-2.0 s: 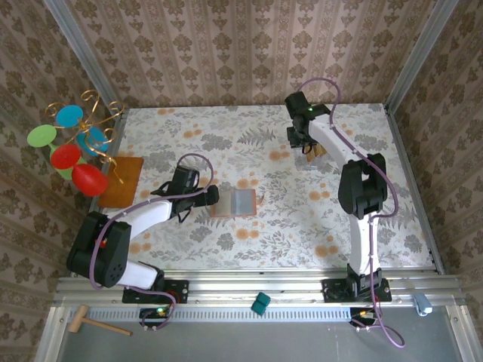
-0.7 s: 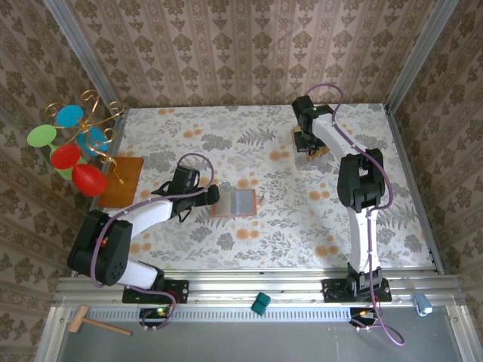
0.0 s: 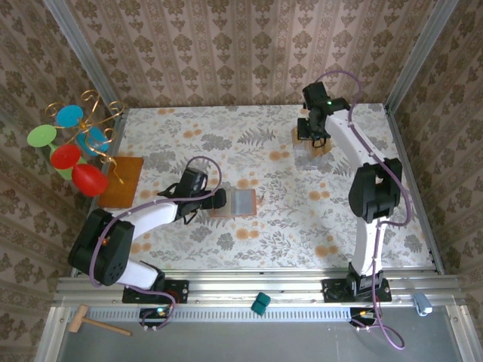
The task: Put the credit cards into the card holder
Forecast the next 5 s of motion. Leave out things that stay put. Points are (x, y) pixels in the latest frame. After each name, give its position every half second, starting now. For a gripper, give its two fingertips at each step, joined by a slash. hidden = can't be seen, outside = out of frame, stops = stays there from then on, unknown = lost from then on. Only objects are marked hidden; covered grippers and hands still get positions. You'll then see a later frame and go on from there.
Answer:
gold credit card: (308, 146) (303, 157) (299, 166) (298, 168) (291, 175) (264, 188) (250, 195) stops
robot's left gripper: (197, 198)/(221, 196) (202, 201)/(226, 201) (207, 203)/(232, 203) (218, 203)/(243, 204) (220, 196)/(245, 198) (204, 198)/(230, 201) (203, 200)/(228, 202) (203, 200)/(229, 202) (200, 203)/(225, 205) (195, 204)/(221, 206) (194, 206)/(219, 208)
robot's right gripper: (308, 136)/(308, 136) (302, 155)/(303, 156) (303, 164)/(303, 164) (301, 166)/(302, 166) (296, 173)/(297, 173) (263, 187)/(264, 187) (252, 194)/(253, 194) (253, 199)/(253, 199) (255, 199)/(256, 200) (256, 200)/(256, 200) (254, 195)/(254, 195)

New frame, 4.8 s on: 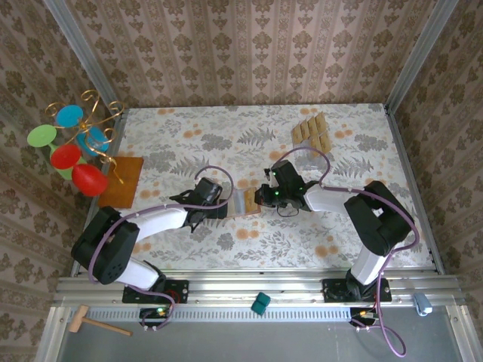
gold credit card: (251, 201) (246, 193) (241, 195) (240, 197) (239, 201) stops
robot's right gripper: (255, 198)/(256, 199) (250, 192)/(251, 192) (246, 194)/(246, 194) (244, 195)/(244, 195) (245, 200)/(246, 200) (245, 201)/(245, 201) (246, 201)/(246, 201) (246, 202)/(247, 202) (245, 202)/(245, 202) stops

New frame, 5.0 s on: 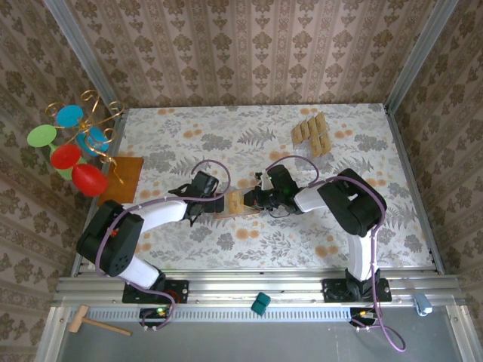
robot's left gripper: (191, 200)/(217, 201) (186, 201)/(212, 201) (182, 208)/(208, 207) (183, 209)/(209, 208) (187, 205)/(213, 205) stops
robot's right gripper: (242, 203)/(242, 203) (236, 199)/(244, 202) (239, 196)/(254, 198) (252, 198)/(255, 198) (249, 203)/(251, 203) (244, 205)/(246, 205) (250, 197)/(253, 196) (246, 194)/(248, 193) (241, 196)/(243, 195) (234, 194)/(236, 193) (241, 199)/(243, 198)

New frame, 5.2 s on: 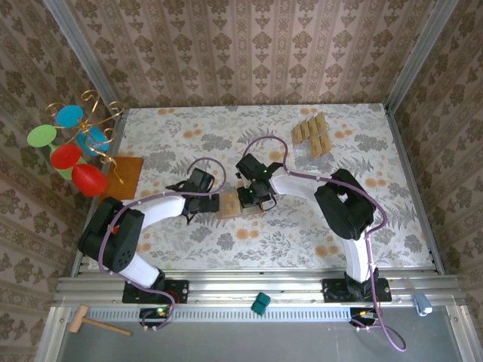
robot's right gripper: (244, 203)/(246, 203) (242, 205)/(243, 204) (238, 204)/(240, 203) (234, 203)/(235, 203) (238, 202)/(239, 202) (240, 202)/(241, 202) (237, 203)/(238, 203) (235, 203)/(236, 203) (237, 197)/(238, 197) (237, 196)/(238, 196) (234, 201)/(235, 200)

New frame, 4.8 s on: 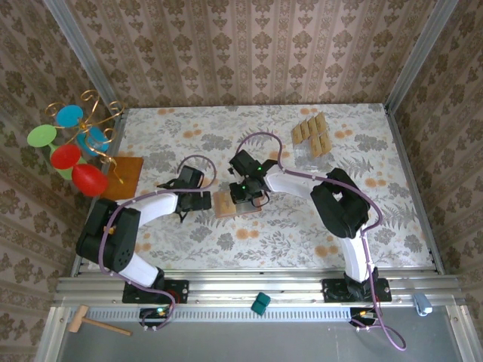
robot's left gripper: (179, 203)/(204, 201) (181, 202)/(206, 201) (182, 201)/(207, 201) (193, 199)/(219, 200) (204, 200)/(230, 202) (206, 200)/(232, 202) (211, 200)/(236, 203) (211, 206)/(236, 209) stops
robot's right gripper: (235, 199)/(236, 199) (233, 201)/(234, 201) (244, 189)/(249, 189) (251, 182)/(263, 181) (248, 189)/(255, 189) (245, 195)/(251, 195) (242, 197)/(248, 197) (242, 197)/(248, 196) (240, 197)/(246, 197) (238, 197)/(245, 197) (237, 192)/(248, 192)

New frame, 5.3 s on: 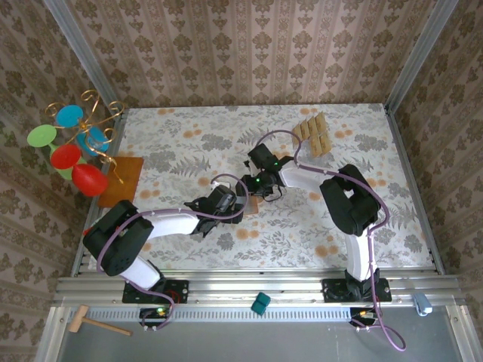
robot's right gripper: (239, 193)/(250, 193) (238, 195)/(250, 195) (235, 195)/(246, 196) (240, 197)/(245, 198) (237, 199)/(240, 199) (235, 196)/(244, 197) (239, 198)/(249, 199) (237, 197)/(246, 197) (235, 197)/(245, 198) (236, 194)/(246, 194) (238, 198)/(247, 199)

